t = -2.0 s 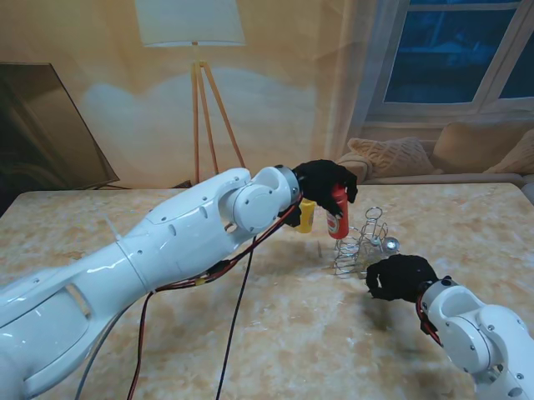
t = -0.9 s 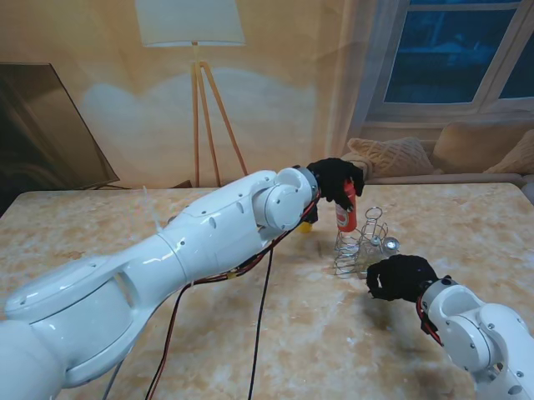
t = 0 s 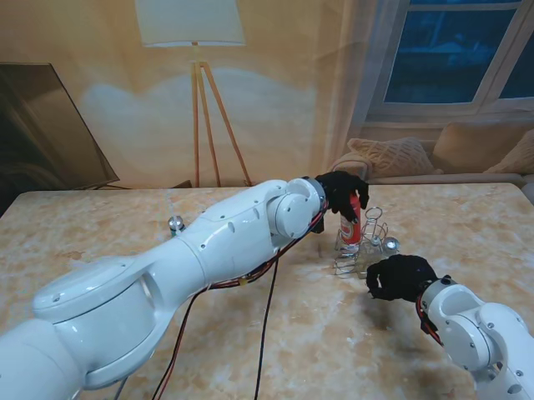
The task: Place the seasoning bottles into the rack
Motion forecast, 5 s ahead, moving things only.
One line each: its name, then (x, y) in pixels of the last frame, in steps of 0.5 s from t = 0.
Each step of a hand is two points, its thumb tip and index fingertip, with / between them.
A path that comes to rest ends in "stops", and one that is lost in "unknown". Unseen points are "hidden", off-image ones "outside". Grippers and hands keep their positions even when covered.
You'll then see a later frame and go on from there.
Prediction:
red squeeze bottle: (350, 218) (351, 223) (351, 228) (351, 234) stops
left robot hand: (355, 221)/(365, 208) (355, 227)/(366, 214) (355, 231)/(367, 218) (354, 236)/(365, 224) (352, 238)/(365, 227) (351, 237)/(367, 227) (349, 232)/(367, 221) (348, 221)/(365, 206) (347, 211)/(364, 192) (312, 214)/(325, 193) (282, 234)/(292, 212)

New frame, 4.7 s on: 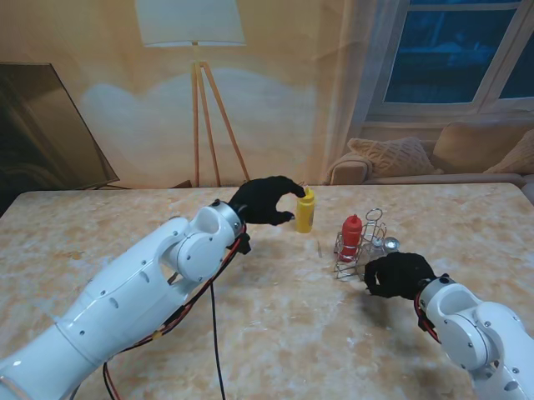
left robot hand: (293, 217)/(304, 196) (275, 245)/(284, 223) (258, 271)/(265, 249) (253, 274)/(258, 253) (248, 274)/(253, 253) (245, 273)/(250, 253) (243, 272)/(248, 252) stops
right robot hand: (368, 292)/(365, 282) (368, 292)/(365, 282) (367, 291)/(364, 281) (356, 269)/(352, 259) (331, 210)/(327, 201) (310, 188)/(300, 173) (301, 191)/(288, 171) (300, 197)/(286, 177) (302, 200)/(289, 182) (303, 203)/(289, 185) (303, 206)/(288, 191)

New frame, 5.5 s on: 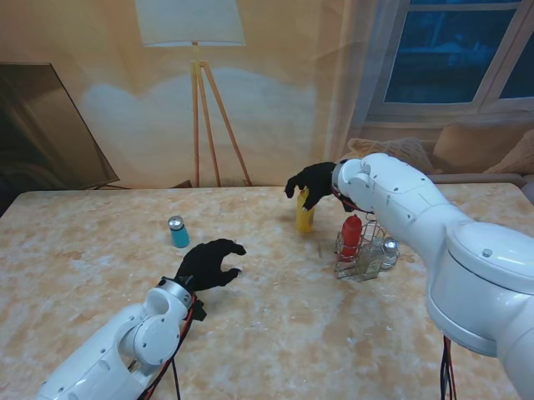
yellow squeeze bottle: (305, 210) (306, 211) (306, 212) (306, 212) (305, 211) (310, 199) (329, 186) (355, 186) (372, 195) (379, 203) (378, 208)
right robot hand: (305, 209)/(289, 197) (307, 210)/(292, 200) (310, 211)/(296, 203) (309, 210)/(297, 205) (308, 208)/(297, 202) (314, 197)/(302, 192) (335, 186)/(324, 181) (361, 187)/(349, 181) (379, 196)/(367, 190) (388, 202)/(375, 196) (388, 206)/(375, 199)

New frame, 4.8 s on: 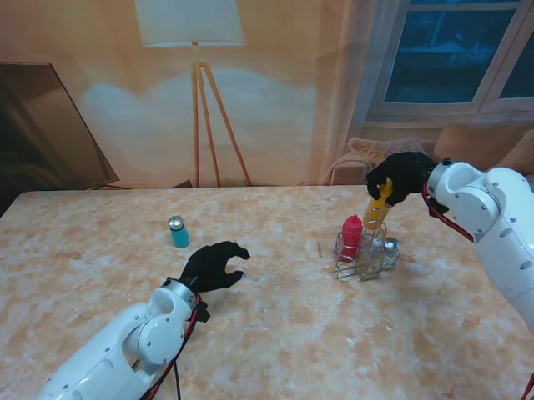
yellow squeeze bottle: (379, 206) (377, 210) (375, 209) (376, 214) (376, 219) (375, 223) (375, 227) stops
right robot hand: (389, 205)/(375, 198) (386, 207)/(373, 201) (384, 207)/(372, 201) (385, 211)/(373, 205) (385, 216)/(372, 209) (383, 221)/(369, 213) (382, 226)/(367, 217) (382, 226)/(368, 217) (385, 220)/(371, 208) (389, 205)/(381, 199) (375, 212)/(371, 207)

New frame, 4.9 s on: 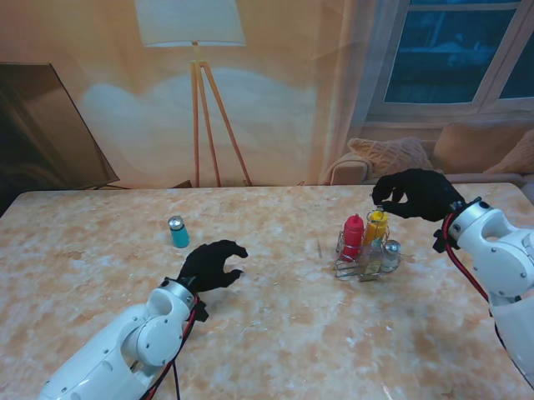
left robot hand: (242, 272)/(247, 256) (236, 269)/(242, 252) (223, 262)/(229, 244) (191, 255)/(204, 231) (158, 249)/(178, 218) (152, 248)/(174, 215) (161, 251)/(183, 217) (174, 252)/(196, 222) (178, 248)/(197, 227) (177, 245)/(193, 230) (179, 244)/(193, 233)
right robot hand: (379, 208)/(375, 202) (358, 231)/(354, 226) (352, 234)/(349, 228) (349, 236)/(345, 230) (345, 237)/(342, 232) (340, 235)/(337, 230) (334, 231)/(331, 227) stops

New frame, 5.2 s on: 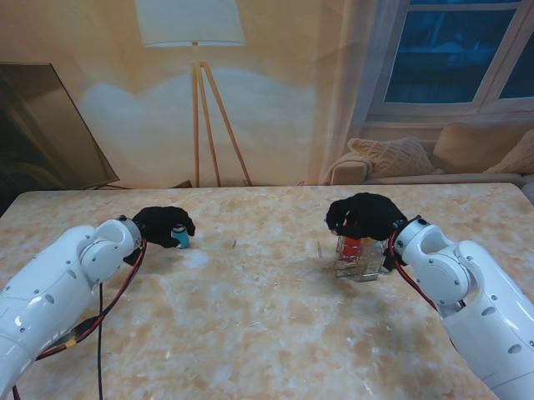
teal shaker with silver cap: (179, 234) (177, 241) (183, 239) (209, 242) (241, 247) (275, 249) (306, 246) (329, 248) (339, 250) (345, 252) (346, 254)
left robot hand: (179, 244)/(193, 234) (176, 240)/(187, 238) (182, 239)/(193, 236) (208, 241)/(219, 238) (240, 245)/(251, 243) (274, 248)/(285, 245) (304, 244)/(316, 241) (328, 246)/(340, 243) (339, 248)/(351, 245) (345, 250)/(357, 246) (346, 252)/(358, 248)
right robot hand: (334, 232)/(330, 227) (333, 232)/(329, 227) (335, 232)/(332, 227) (347, 234)/(343, 229) (362, 237)/(358, 232) (379, 238)/(375, 233) (386, 240)/(383, 235) stops

